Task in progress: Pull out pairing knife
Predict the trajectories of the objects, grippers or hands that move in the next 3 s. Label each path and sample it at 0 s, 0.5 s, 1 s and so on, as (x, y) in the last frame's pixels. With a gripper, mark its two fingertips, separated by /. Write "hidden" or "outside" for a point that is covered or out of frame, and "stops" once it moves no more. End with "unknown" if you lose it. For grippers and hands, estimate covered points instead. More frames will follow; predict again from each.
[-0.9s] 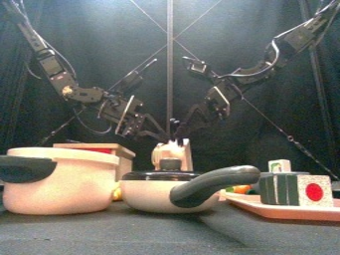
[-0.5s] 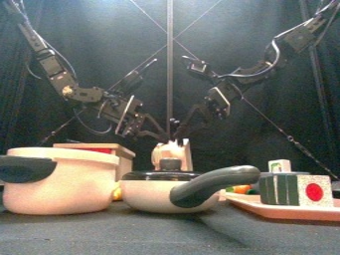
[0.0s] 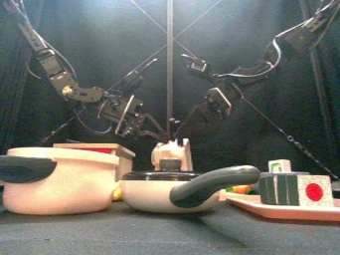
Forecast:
paring knife with black handle: (173, 152) (175, 151) (178, 147) (178, 143) (175, 132) (171, 117) (167, 105)
right gripper: (174, 133)/(177, 134) (174, 131)/(176, 133) (172, 126)/(175, 128) (170, 122)/(173, 125) (168, 110)/(171, 113) (164, 96)/(166, 99) (160, 85)/(163, 88)

